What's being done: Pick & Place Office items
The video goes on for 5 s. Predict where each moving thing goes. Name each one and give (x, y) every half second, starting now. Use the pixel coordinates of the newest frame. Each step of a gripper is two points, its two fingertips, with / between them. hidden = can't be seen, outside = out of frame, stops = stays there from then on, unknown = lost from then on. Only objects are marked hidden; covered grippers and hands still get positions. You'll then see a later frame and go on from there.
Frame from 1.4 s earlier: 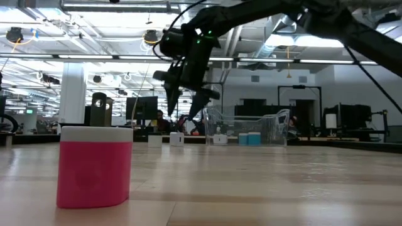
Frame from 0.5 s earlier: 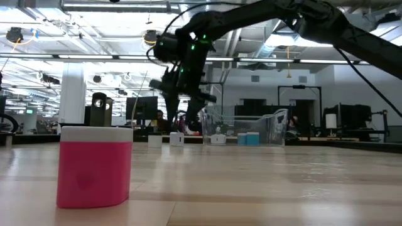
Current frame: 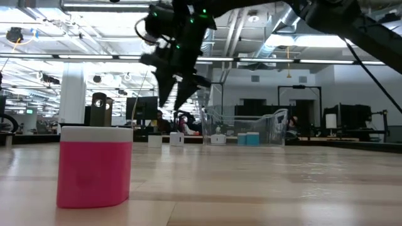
pink and white USB charger: (95, 163) (95, 163) (95, 163) (95, 163) (95, 163) (95, 163) (95, 163) (95, 163) (95, 163) (105, 154) (154, 107)
robot's left gripper: outside outside outside outside outside outside outside (75, 83)/outside (120, 110)/(49, 70) (141, 171)/(93, 177) (192, 110)/(192, 98)
robot's right gripper: (163, 107)/(175, 110) (151, 104)/(168, 110) (182, 84)/(193, 89) (202, 40)/(212, 61) outside outside outside outside outside outside outside

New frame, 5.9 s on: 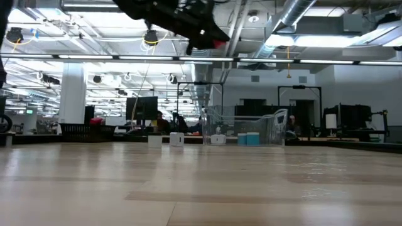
pink and white USB charger: (218, 41) (243, 82) (246, 112) (244, 116) (238, 138) stops
small white cube charger: (155, 141) (155, 141) (155, 141) (155, 141) (155, 141) (155, 141) (160, 141) (166, 141) (162, 141) (161, 141) (172, 128)
robot's left gripper: (226, 44)/(230, 39) (254, 84)/(258, 80) (248, 120)/(254, 118) (248, 119)/(254, 117) (249, 108)/(259, 103) (195, 82)/(201, 77) (152, 109)/(154, 100) (162, 135)/(164, 133) (162, 119)/(165, 114) (162, 141)/(165, 140) (166, 147)/(168, 146)

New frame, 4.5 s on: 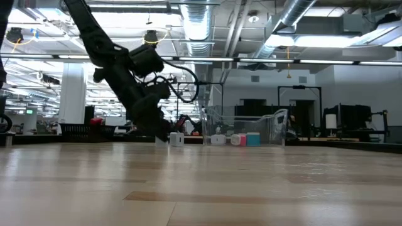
small white cube charger: (161, 141) (172, 127) (192, 118) (219, 112) (240, 109) (238, 111) (236, 114) (238, 127) (241, 139) stops
robot's left gripper: (163, 143)/(166, 142) (166, 146)/(168, 145) (219, 64)/(222, 57) (252, 79)/(257, 75) (242, 116)/(247, 113) (237, 121)/(242, 120) (235, 122)/(241, 120) (234, 120)/(247, 116) (234, 101)/(242, 98) (179, 98)/(189, 95) (162, 120)/(182, 113)

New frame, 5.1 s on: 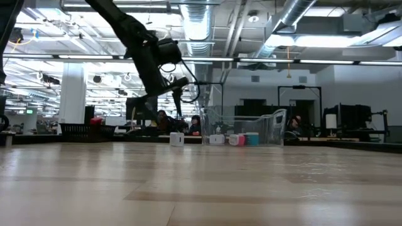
white USB charger: (177, 139) (177, 139) (177, 139) (176, 139) (195, 81) (231, 84) (237, 105) (228, 117) (225, 141) stops
robot's left gripper: (161, 124)/(180, 117) (164, 129)/(183, 120) (169, 143)/(188, 136) (174, 144)/(180, 141) (195, 88)/(200, 84) (235, 90)/(239, 86) (237, 112)/(240, 110) (231, 120)/(235, 118) (233, 117)/(240, 114) (223, 115)/(224, 115) (212, 119)/(212, 119)

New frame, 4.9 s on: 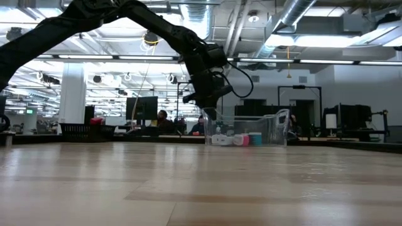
robot's left gripper: (214, 119)/(214, 119) (212, 119)/(212, 119) (210, 50)/(210, 50) (158, 54)/(158, 54) (139, 49)/(139, 48) (114, 70)/(114, 70) (112, 79)/(112, 79) (113, 87)/(113, 87) stops
robot's right gripper: outside outside outside outside outside outside outside outside outside outside outside/(316, 9)

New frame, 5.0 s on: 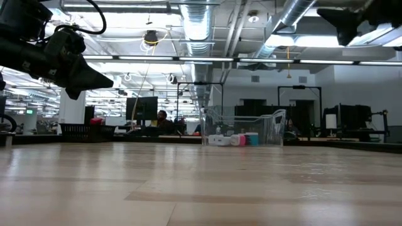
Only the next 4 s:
robot's right gripper: outside/(316, 9) outside/(333, 13) (337, 38)/(316, 51) (328, 50)/(312, 64) stops

